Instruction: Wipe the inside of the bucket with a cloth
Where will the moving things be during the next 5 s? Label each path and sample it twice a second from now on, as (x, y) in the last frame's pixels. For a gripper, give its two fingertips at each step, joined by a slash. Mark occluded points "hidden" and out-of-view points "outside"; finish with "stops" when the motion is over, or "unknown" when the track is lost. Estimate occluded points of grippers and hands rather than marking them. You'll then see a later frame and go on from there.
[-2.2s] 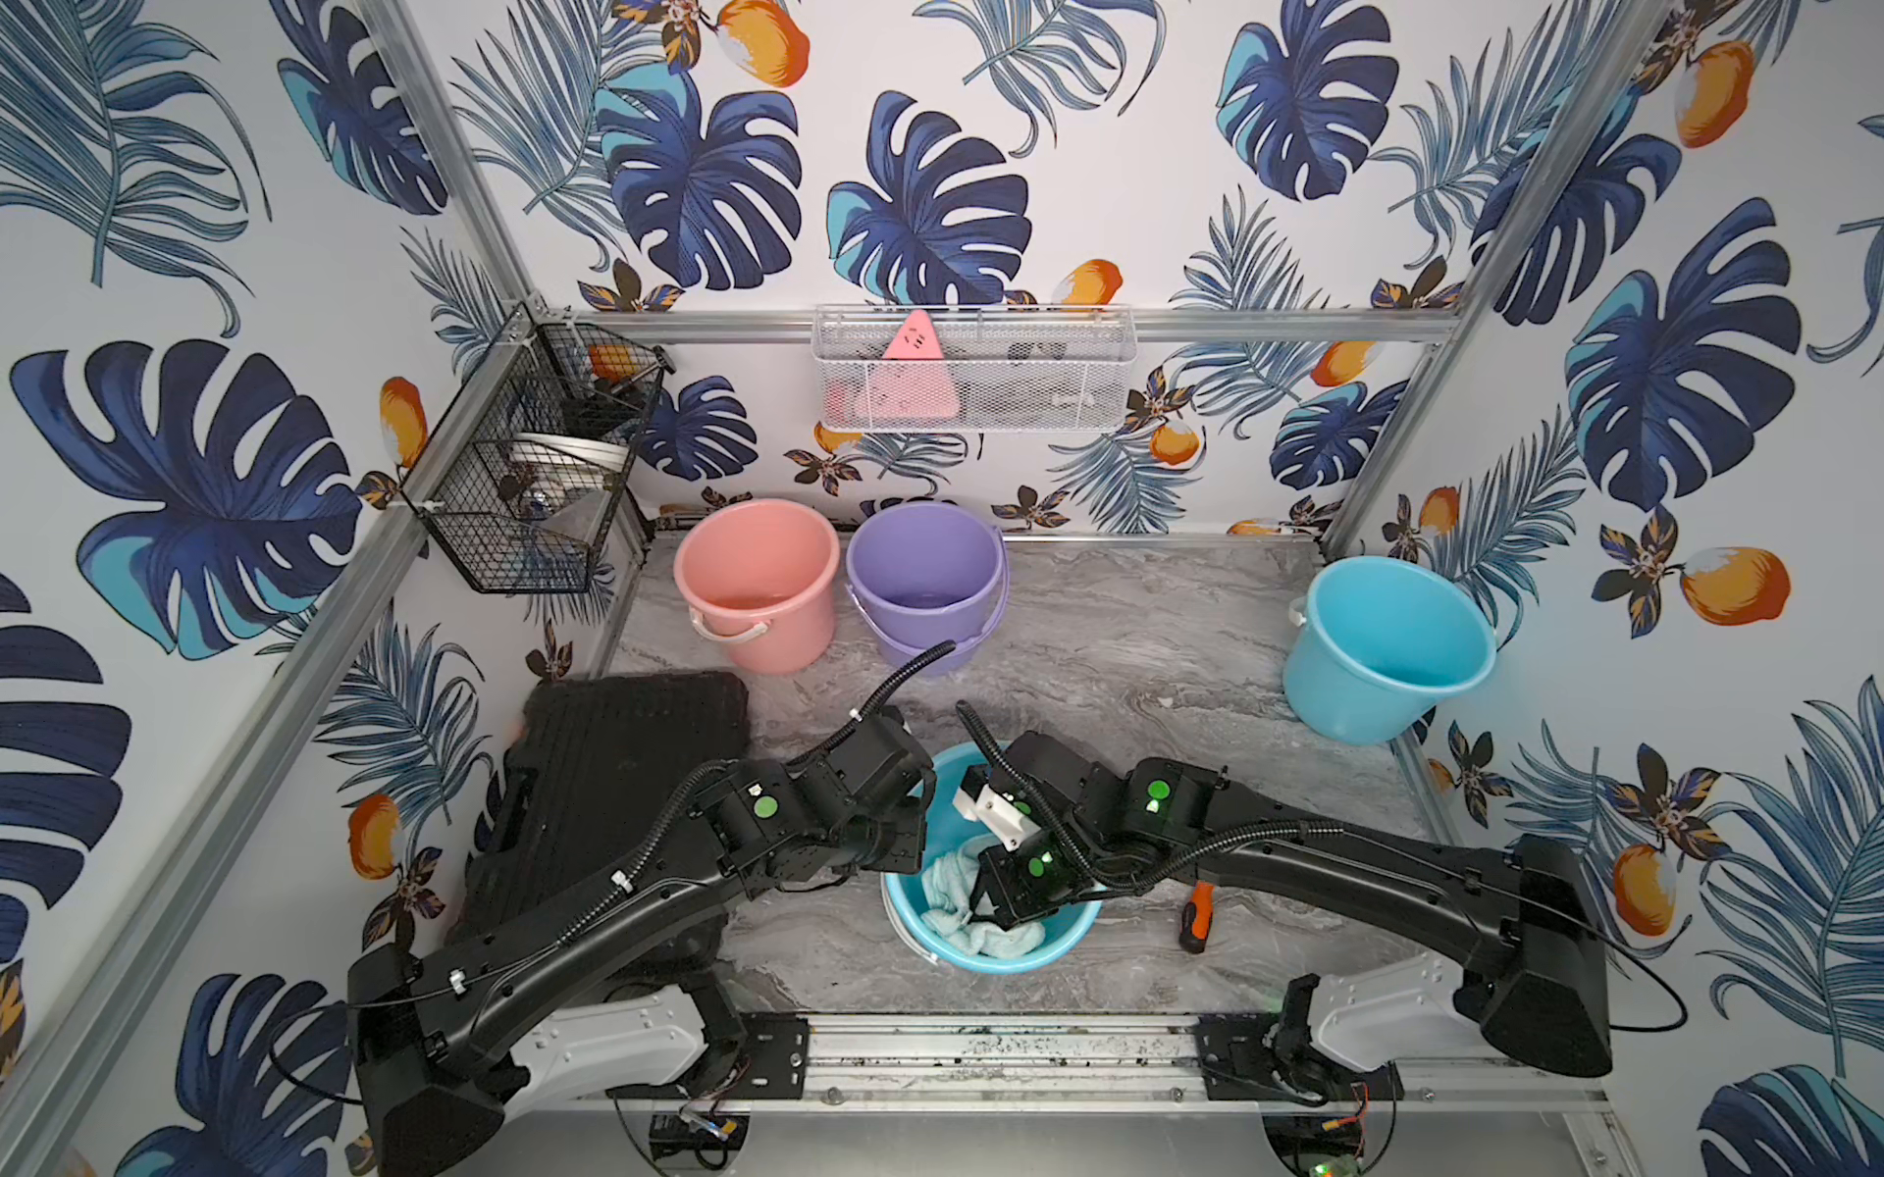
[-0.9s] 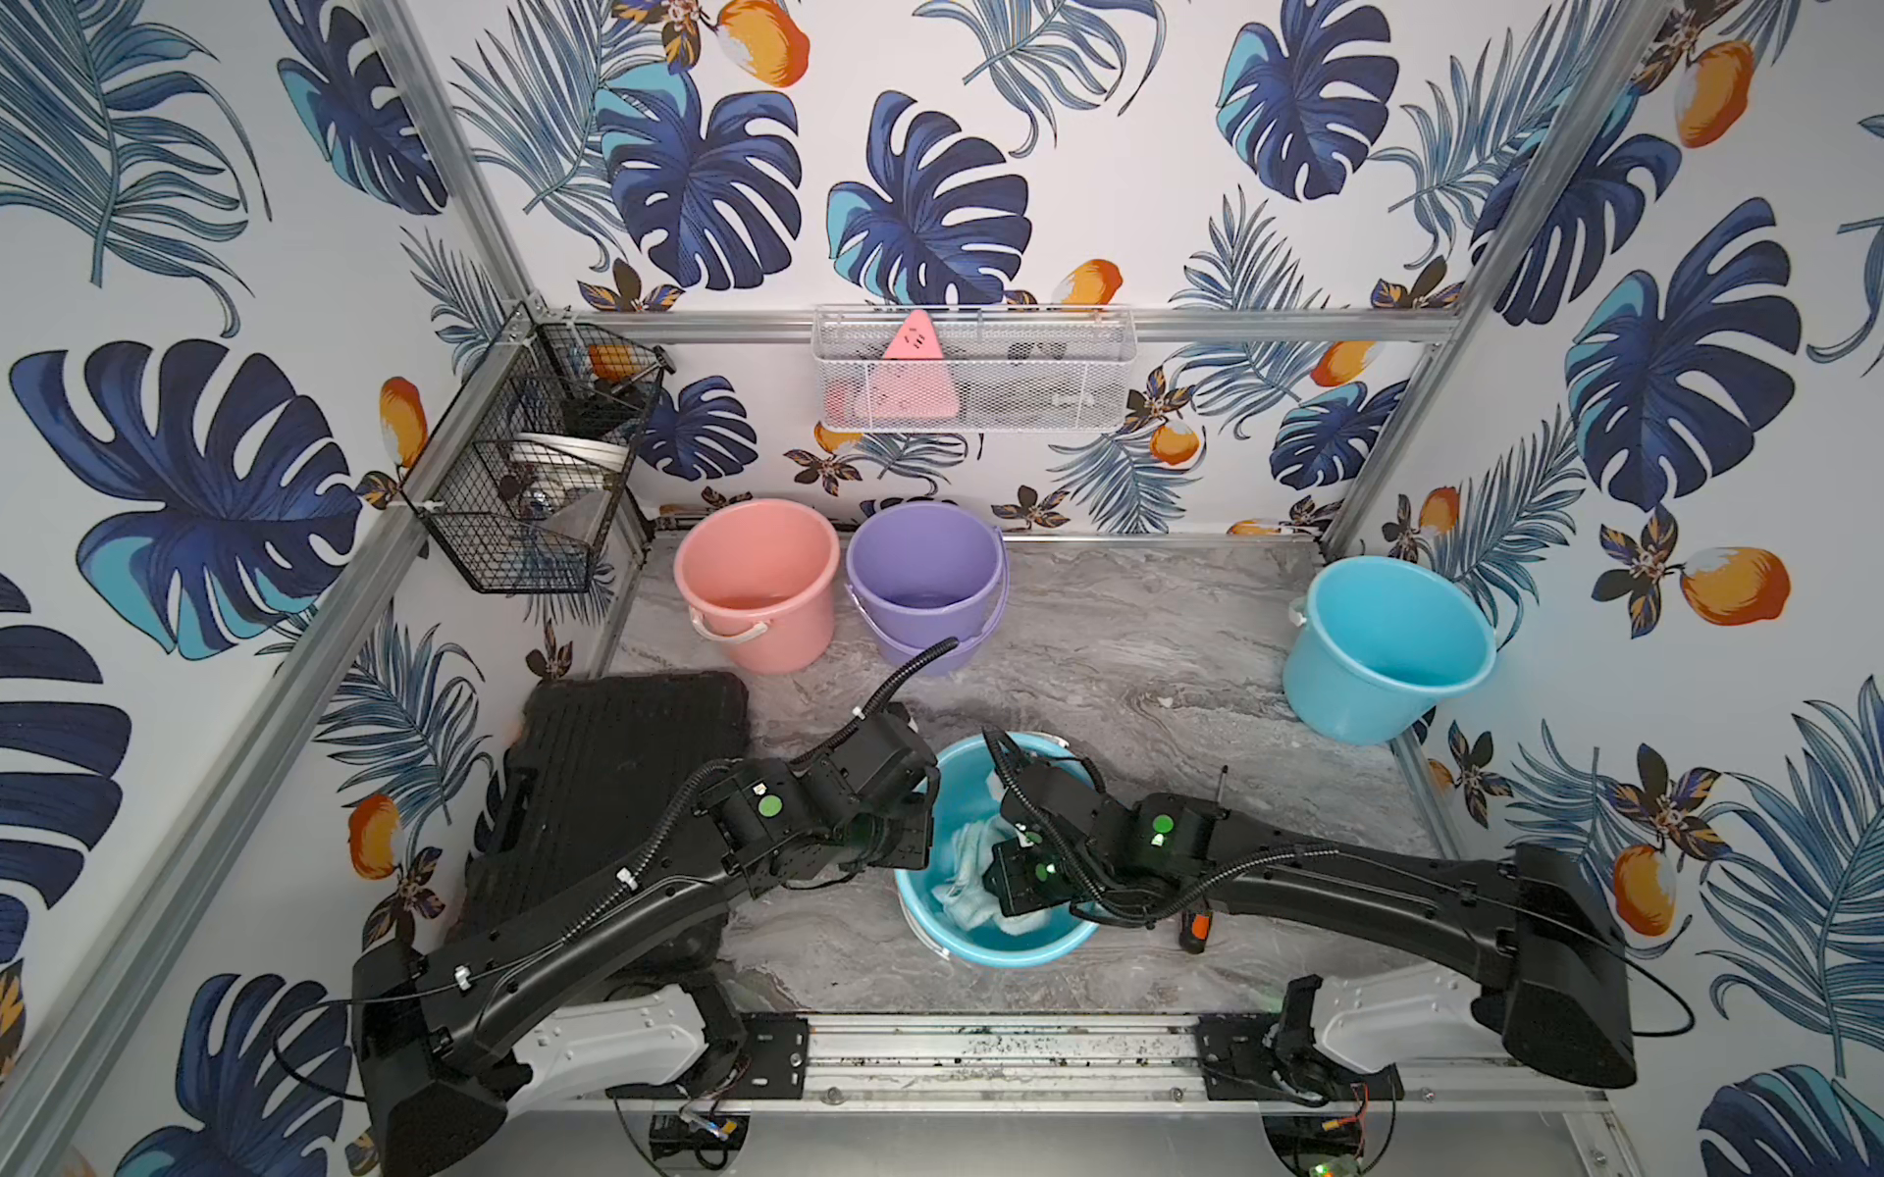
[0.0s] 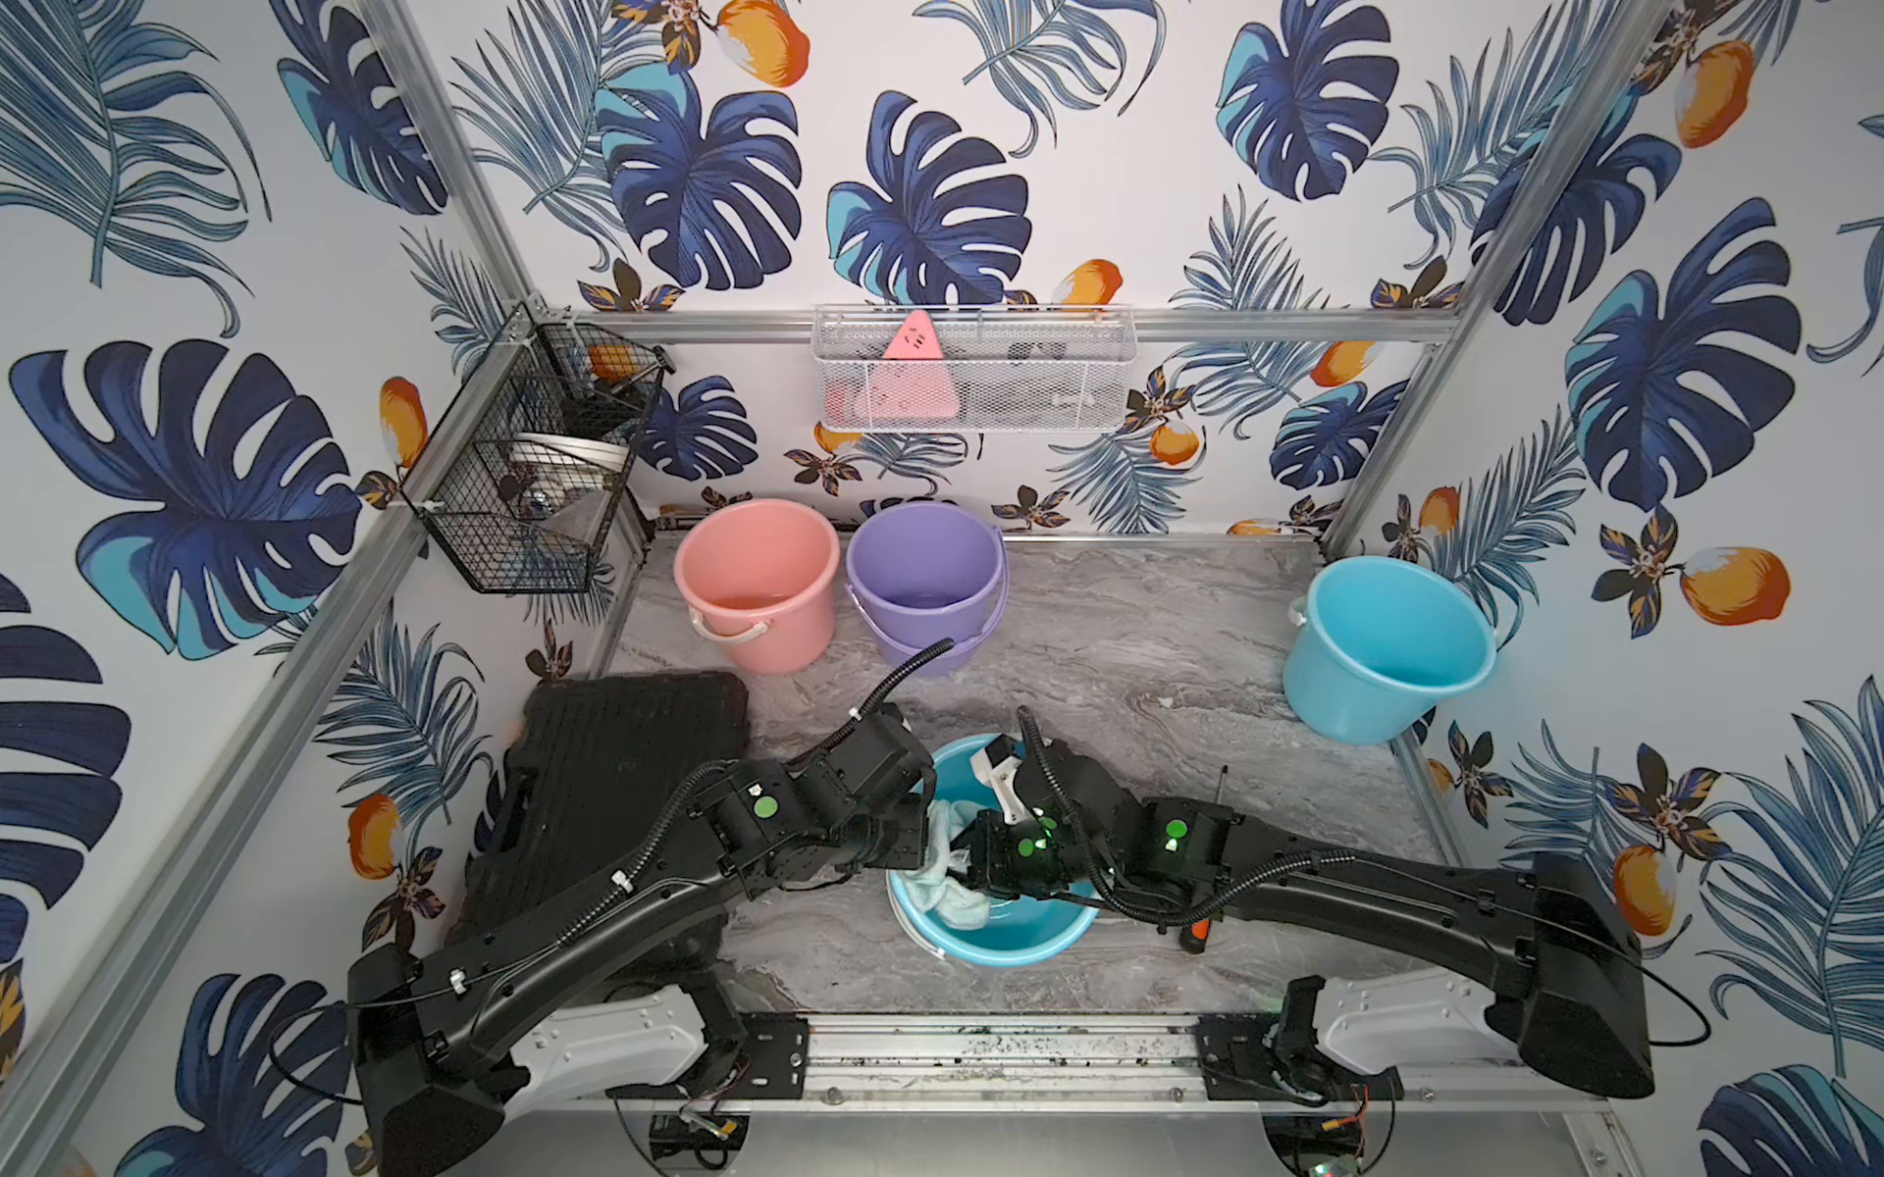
pale green cloth: (948, 868) (957, 873) (955, 863) (952, 841) (949, 802) (948, 814) (944, 839) (967, 821) (995, 792) (1004, 778) (996, 800)
robot's right gripper: (932, 867)/(937, 868) (946, 875)/(951, 876) (948, 874)/(954, 874) (960, 841)/(966, 840) (957, 789)/(963, 785) (948, 814)/(953, 809) (941, 851)/(945, 846) (959, 818)/(963, 812) (1021, 771)/(1022, 763) (1005, 776)/(1003, 770) (980, 800)/(978, 794)

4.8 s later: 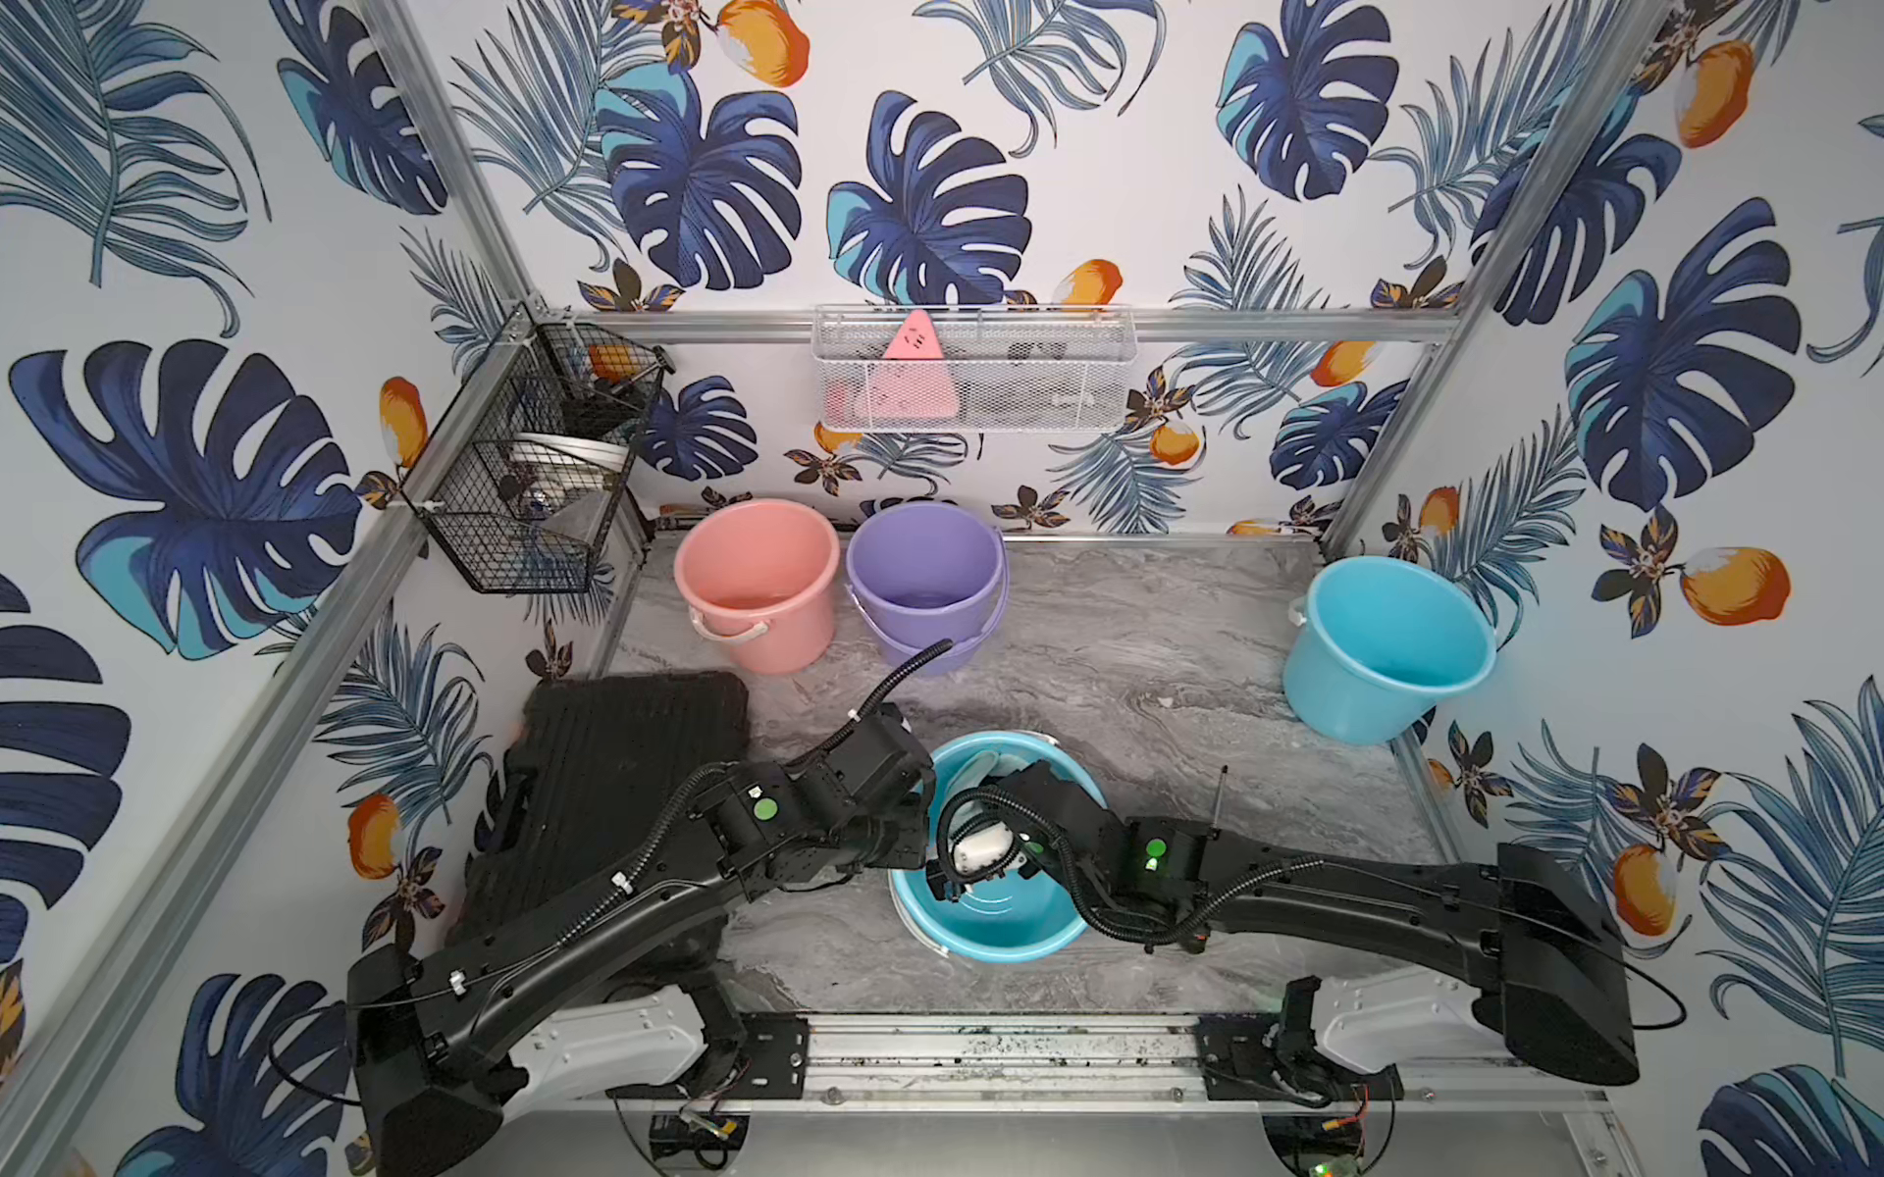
pale green cloth: (995, 792) (998, 812) (1001, 794) (974, 803) (1005, 770) (1025, 821) (1022, 914) (965, 876) (990, 837) (1038, 807) (1072, 883)
robot's right gripper: (986, 786)/(983, 780) (981, 813)/(979, 807) (980, 814)/(979, 807) (965, 815)/(965, 807) (1001, 755)/(1002, 747) (1087, 818)/(1087, 810) (1052, 914)/(1051, 905) (956, 868)/(957, 859) (969, 777)/(972, 769) (1038, 773)/(1041, 765) (1095, 861)/(1096, 852)

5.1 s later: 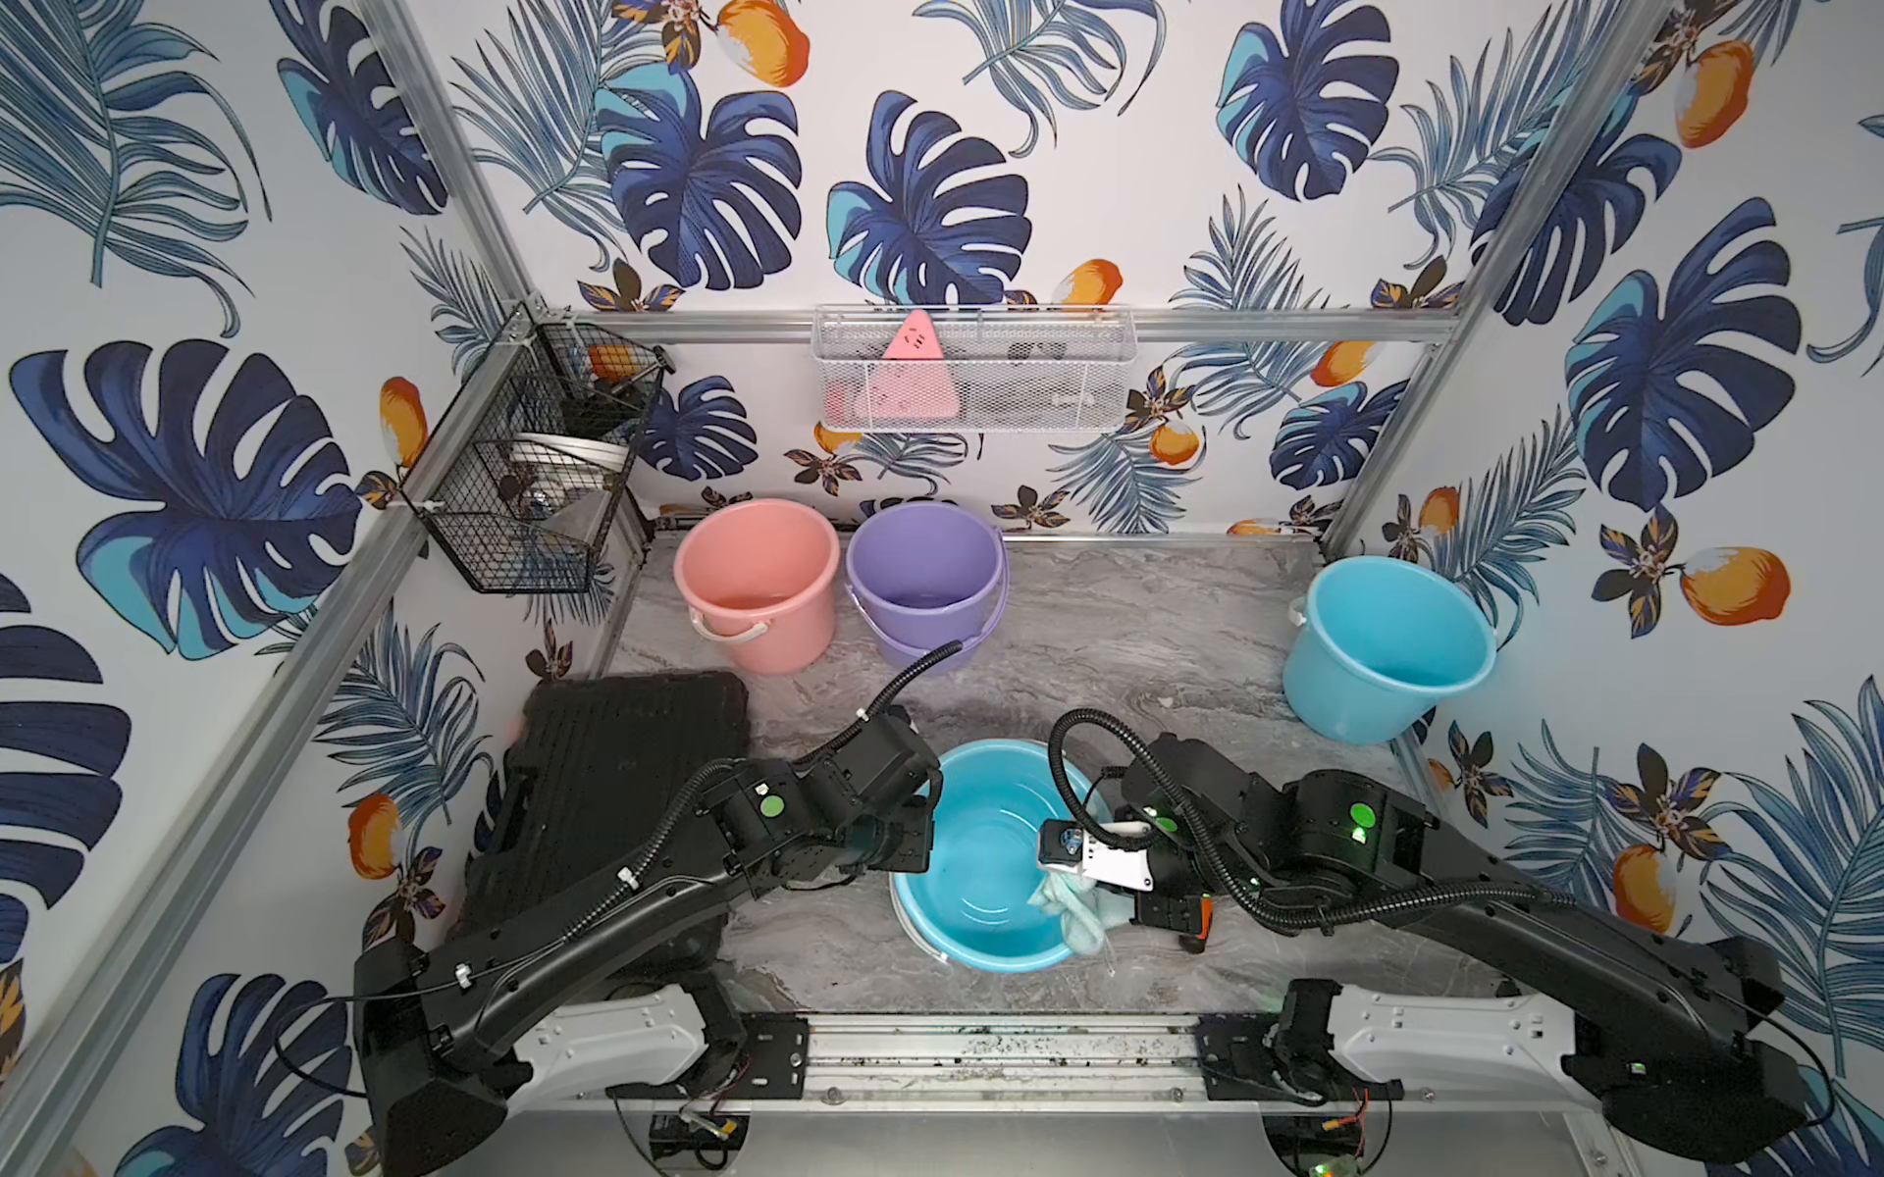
blue bucket: (1001, 853) (998, 853) (998, 853) (999, 853) (1001, 853) (1001, 853) (1014, 846) (1055, 801) (1123, 706) (1137, 627) (1111, 600)
pale green cloth: (1077, 903) (995, 924) (957, 824) (1007, 814) (1057, 803) (1048, 889) (1008, 884) (1041, 799) (1214, 687) (1264, 647) (1250, 652)
robot's left gripper: (914, 834)/(923, 834) (913, 835)/(923, 835) (912, 833)/(922, 834) (912, 832)/(921, 832) (912, 833)/(922, 834) (914, 832)/(923, 833) (928, 832)/(937, 833) (968, 802)/(977, 802) (1057, 705)/(1067, 705) (1056, 606)/(1065, 605) (1035, 603)/(1043, 601)
robot's right gripper: (1092, 881)/(1092, 872) (1000, 906)/(1001, 897) (945, 823)/(948, 815) (982, 751)/(986, 744) (1068, 793)/(1070, 785) (1088, 882)/(1089, 874) (992, 885)/(994, 877) (1004, 772)/(1009, 766) (1243, 639)/(1253, 638) (1299, 648)/(1309, 648) (1276, 655)/(1287, 655)

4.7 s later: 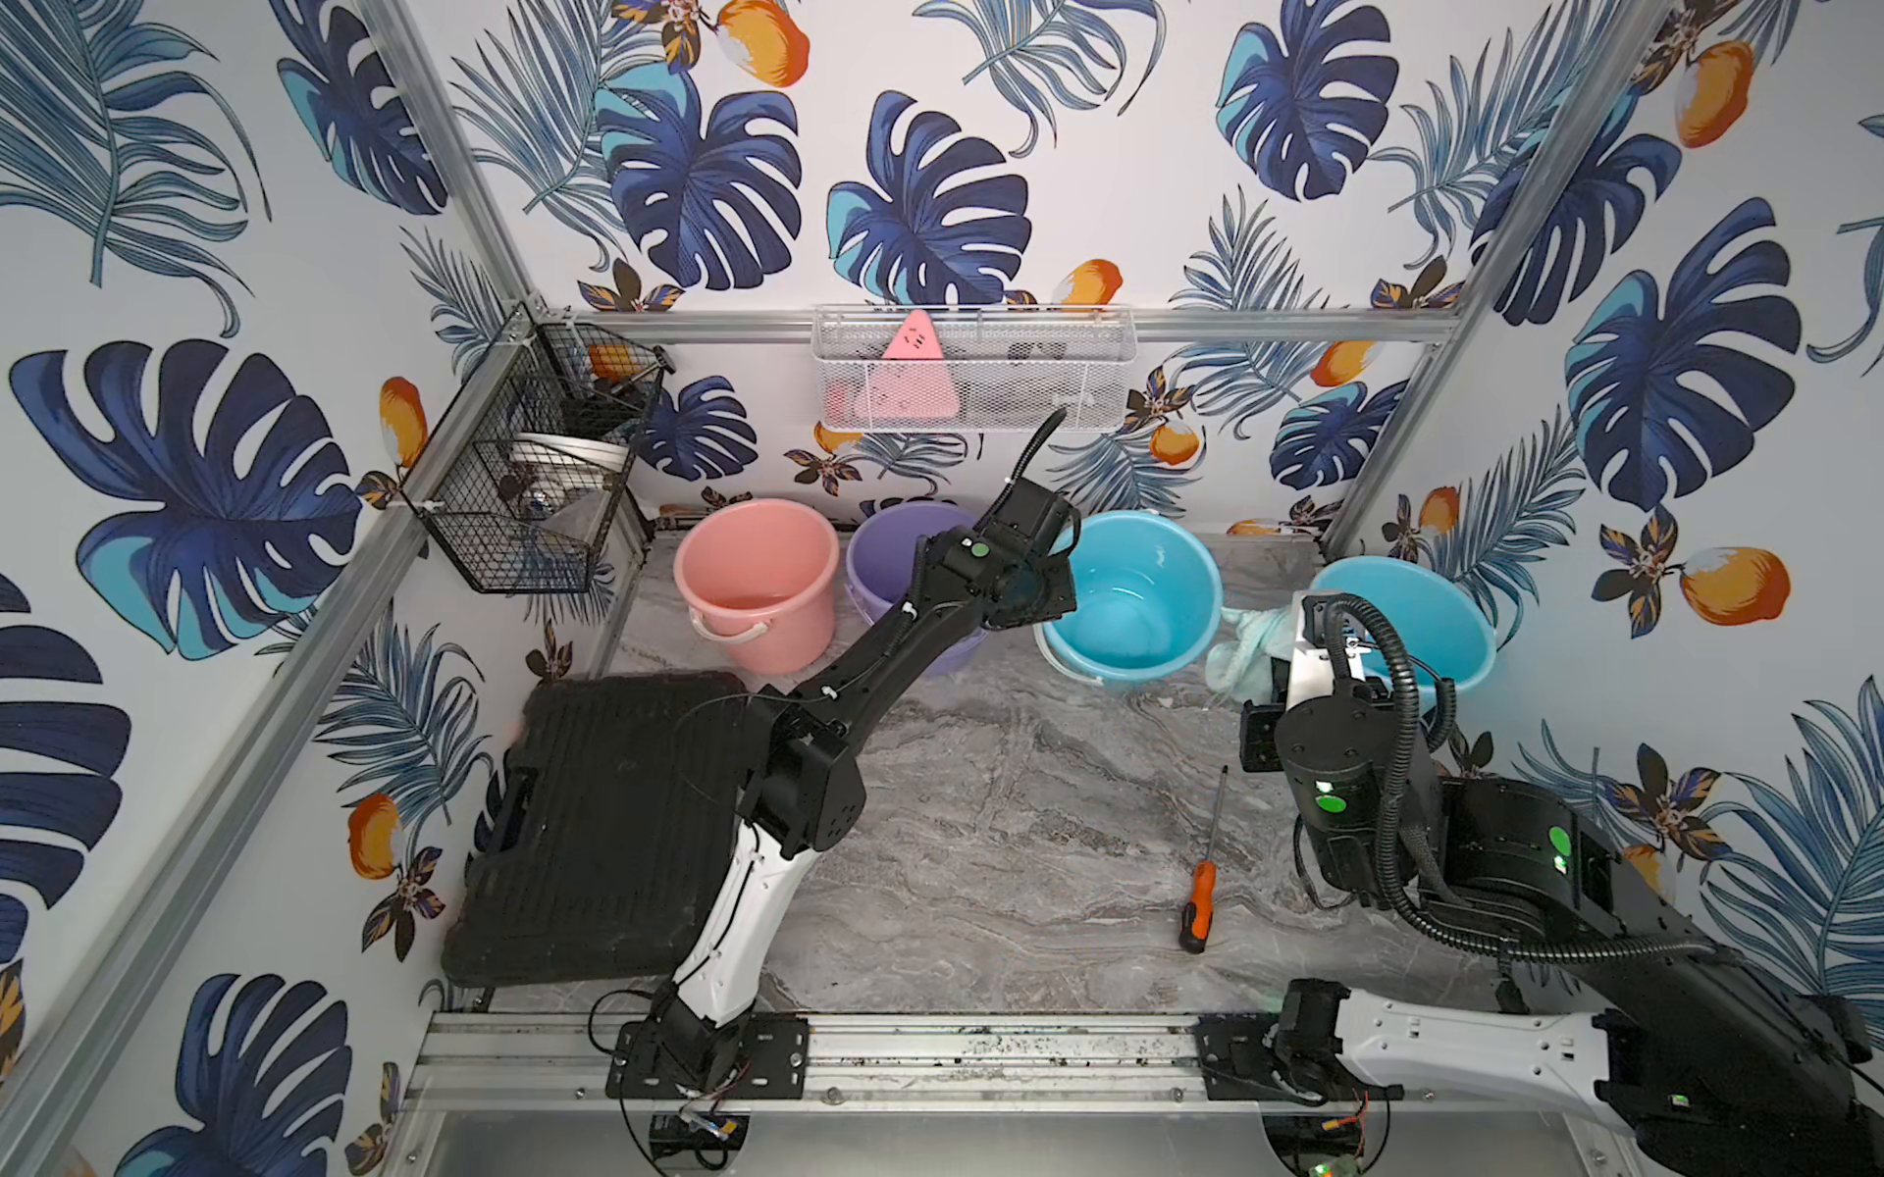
pale green cloth: (1251, 650) (1249, 653) (1236, 658) (1199, 663) (1127, 665) (1092, 658) (1086, 649) (1069, 649) (1048, 650) stops
robot's left gripper: (1048, 600)/(1056, 599) (1025, 600)/(1033, 598) (1014, 597)/(1033, 590) (1002, 584)/(1032, 575) (974, 615)/(1018, 612) (1018, 667)/(1055, 685) (1084, 694)/(1111, 706) (1095, 694)/(1098, 695) (1059, 695)/(1063, 696) (1048, 701)/(1051, 702) (1046, 705)/(1049, 706)
robot's right gripper: (1279, 651)/(1290, 650) (1277, 655)/(1287, 655) (1269, 657)/(1279, 656) (1205, 671)/(1215, 670) (1130, 664)/(1135, 665) (1076, 656)/(1077, 656) (1073, 658)/(1073, 658) (1078, 643)/(1081, 646) (1227, 595)/(1251, 620) (1382, 629)/(1403, 712) (1420, 669)/(1412, 740)

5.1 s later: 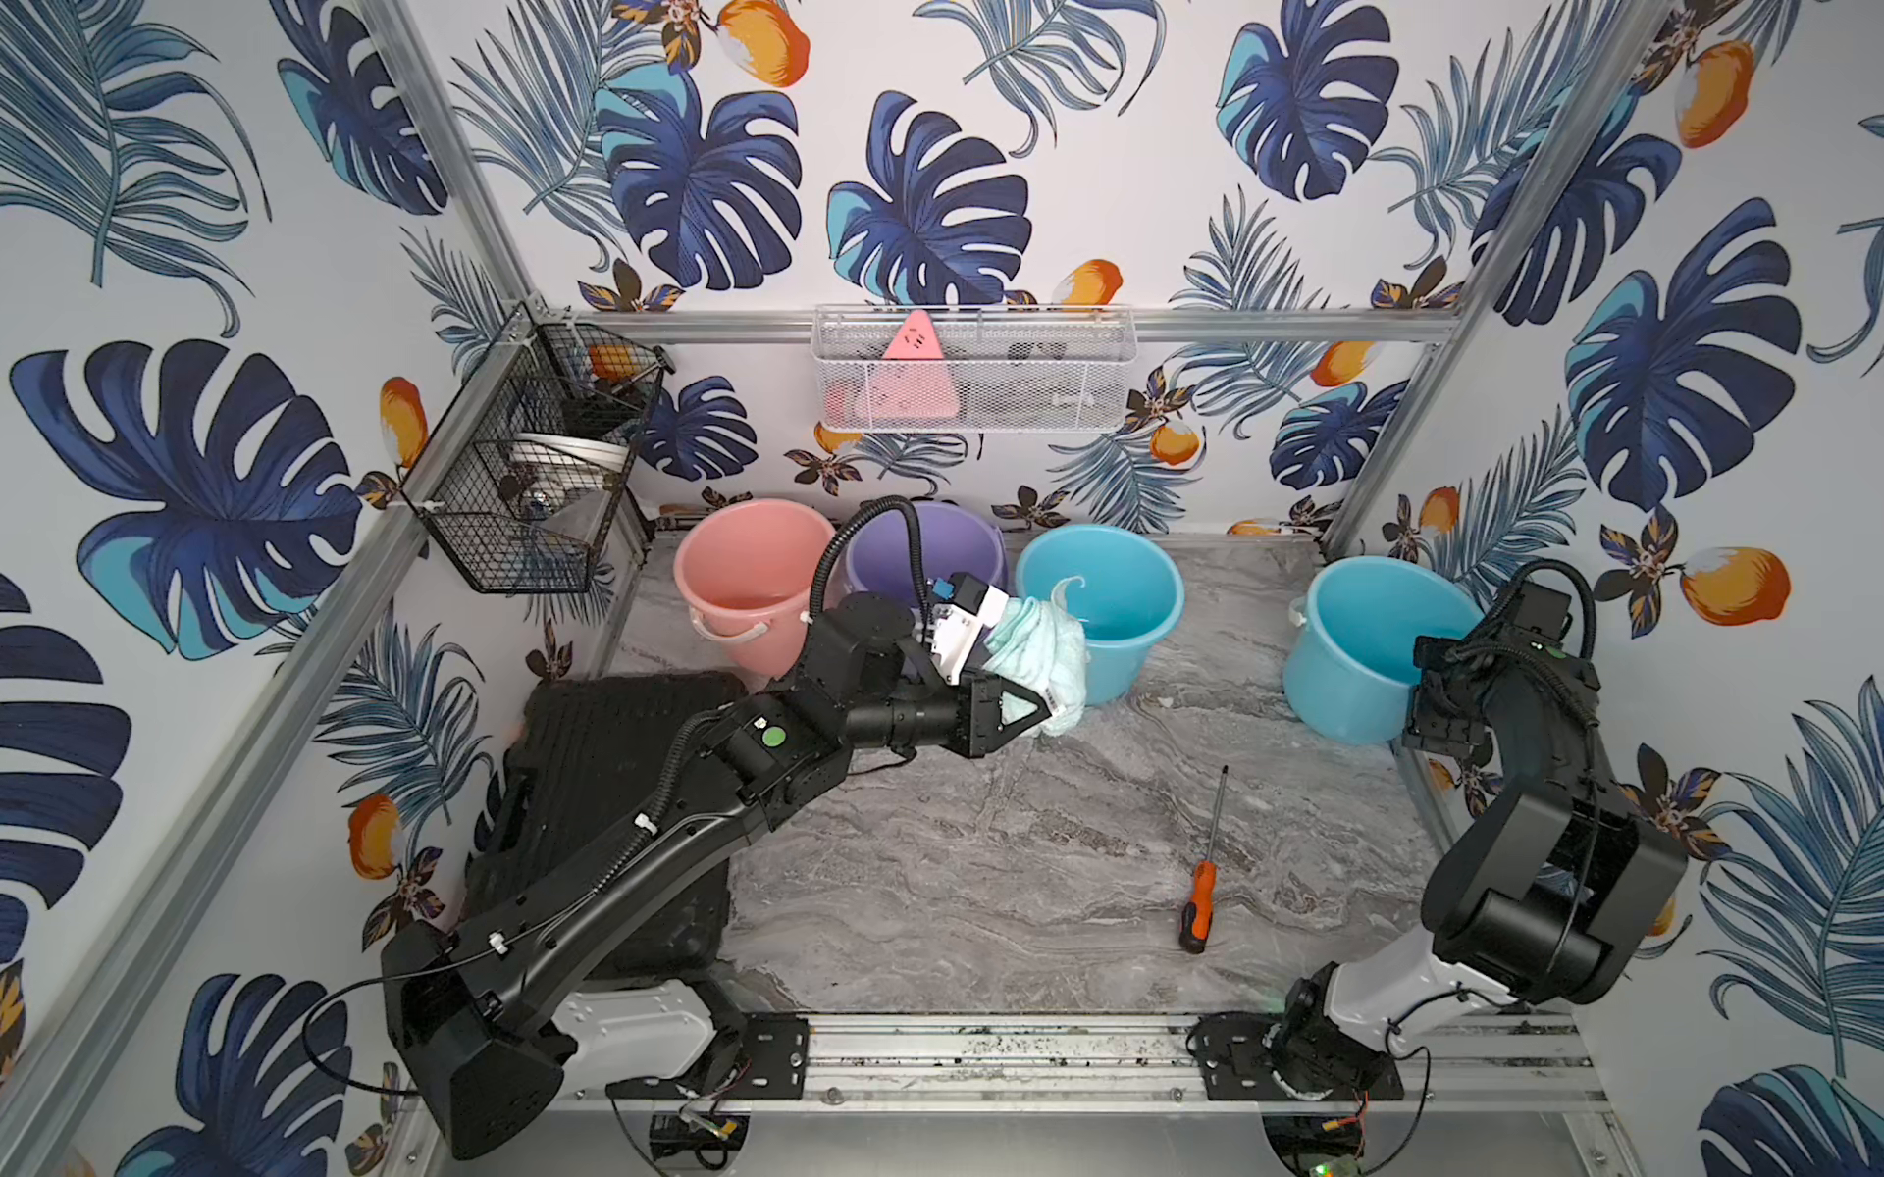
blue bucket: (1384, 647) (1386, 647) (1403, 624) (1355, 536) (1152, 525) (1009, 658) (979, 751) (966, 794) stops
pale green cloth: (1036, 653) (1036, 653) (1029, 651) (947, 624) (811, 592) (740, 582) (798, 596) (870, 606) (949, 623) (990, 641) (1002, 654)
robot's left gripper: (1046, 705)/(1049, 706) (1047, 701)/(1051, 702) (1044, 700)/(1048, 701) (975, 672)/(979, 673) (821, 629)/(826, 628) (749, 617)/(754, 615) (801, 630)/(806, 629) (889, 652)/(894, 651) (964, 667)/(967, 668) (1026, 705)/(1029, 707) (973, 698)/(992, 706)
robot's right gripper: (1419, 667)/(1411, 733) (1407, 687)/(1403, 715) (1416, 692)/(1415, 697) (1391, 621)/(1390, 629) (1193, 568)/(1195, 574) (1070, 719)/(1076, 722) (1045, 788)/(1053, 790) (1050, 726)/(1087, 734) (1022, 648)/(1059, 676) (998, 616)/(1015, 642) (1017, 628)/(1018, 630)

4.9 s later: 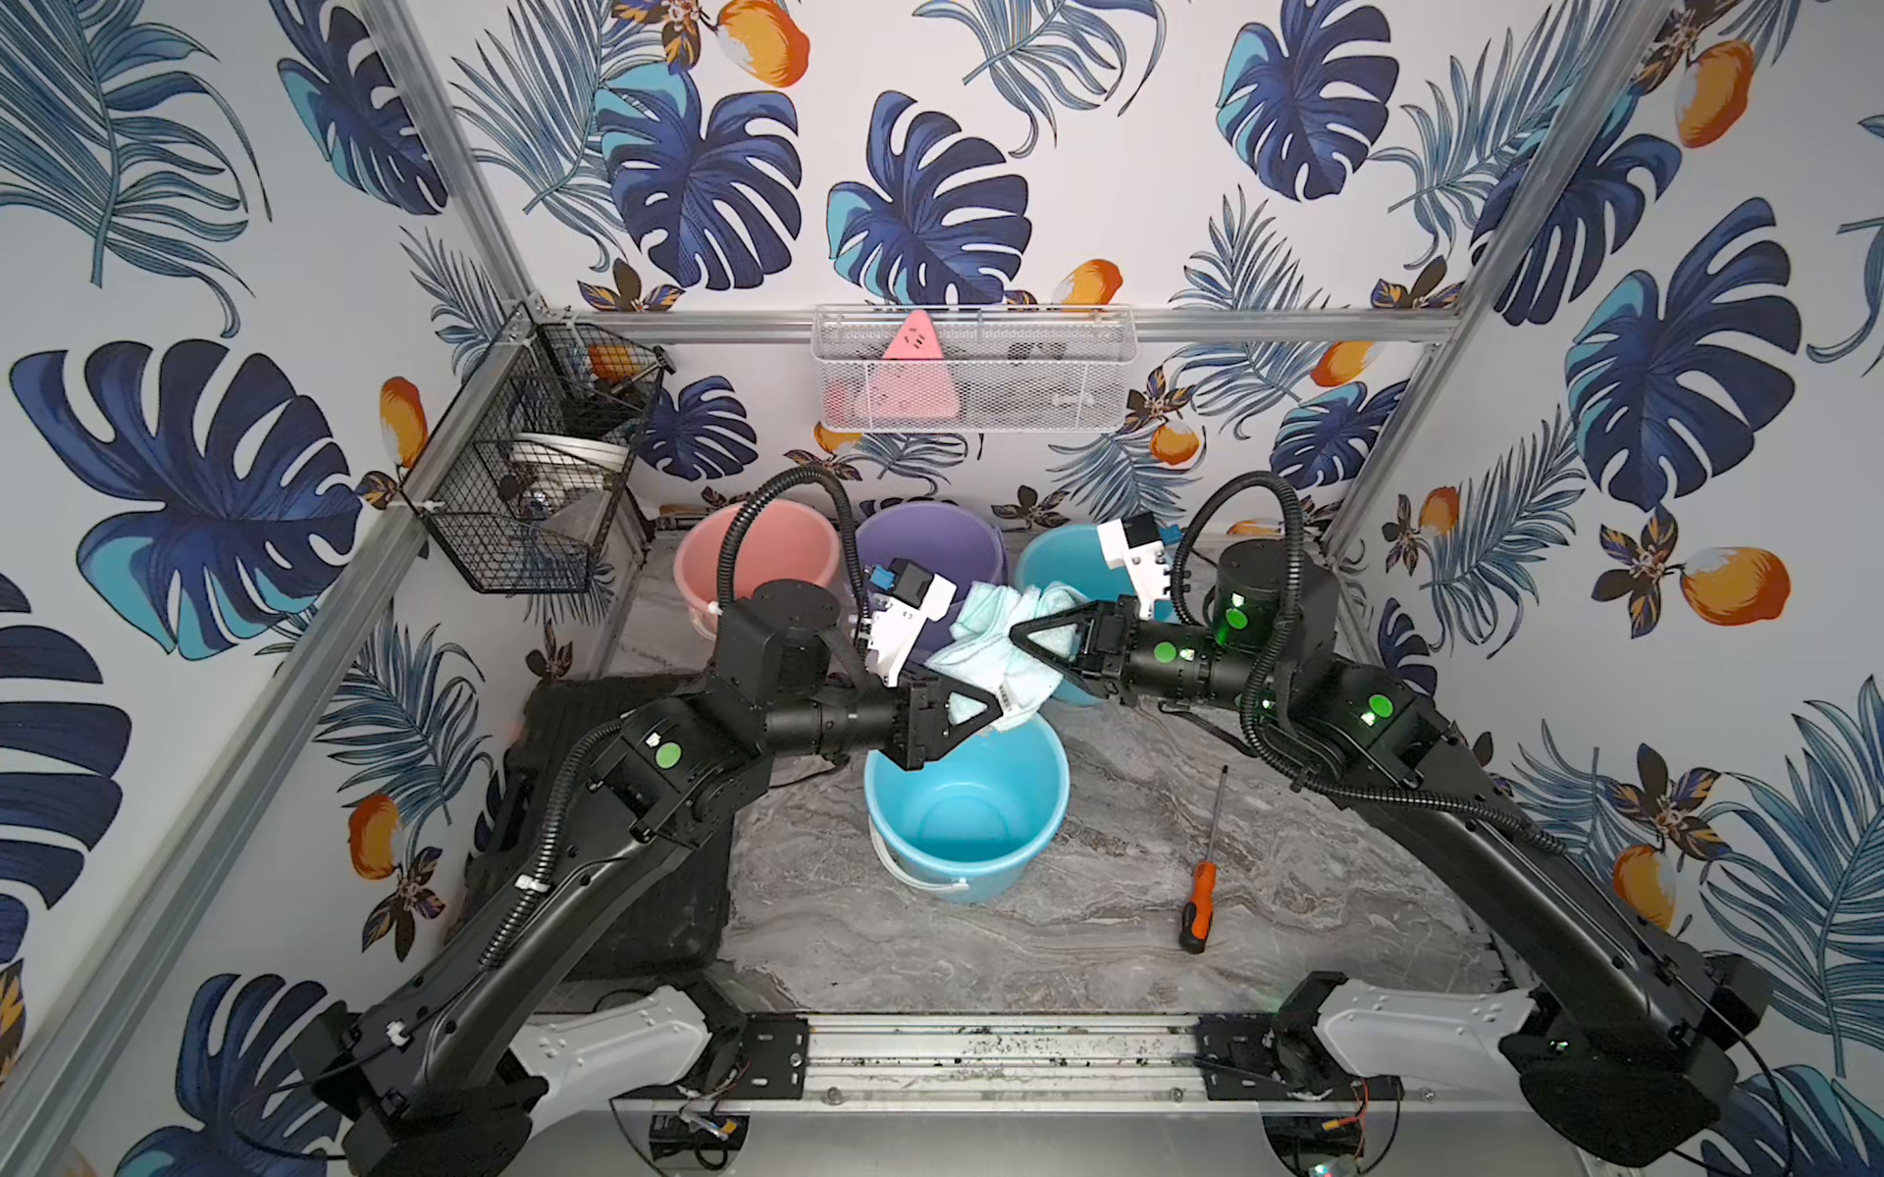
blue bucket: (966, 794) (966, 794) (966, 794) (967, 804) (963, 805) (967, 820) (971, 833) (977, 839) (984, 856) stops
pale green cloth: (1001, 650) (1010, 677) (994, 724) (978, 770) (961, 812) (963, 838) (969, 832) (976, 829) (994, 902) (989, 924) (971, 880)
robot's left gripper: (989, 699)/(1000, 704) (863, 731)/(900, 737) (843, 783)/(884, 785) (870, 789)/(891, 789) (880, 778)/(886, 778) (889, 788)/(896, 789) (891, 803)/(898, 805) (887, 798)/(894, 800) (895, 814)/(902, 815) stops
robot's right gripper: (1013, 631)/(1015, 633) (1029, 651)/(1033, 653) (998, 708)/(1003, 709) (980, 759)/(985, 758) (954, 793)/(957, 789) (955, 851)/(954, 846) (941, 813)/(939, 809) (985, 807)/(982, 802) (995, 907)/(992, 902) (951, 935)/(949, 929) (930, 857)/(929, 851)

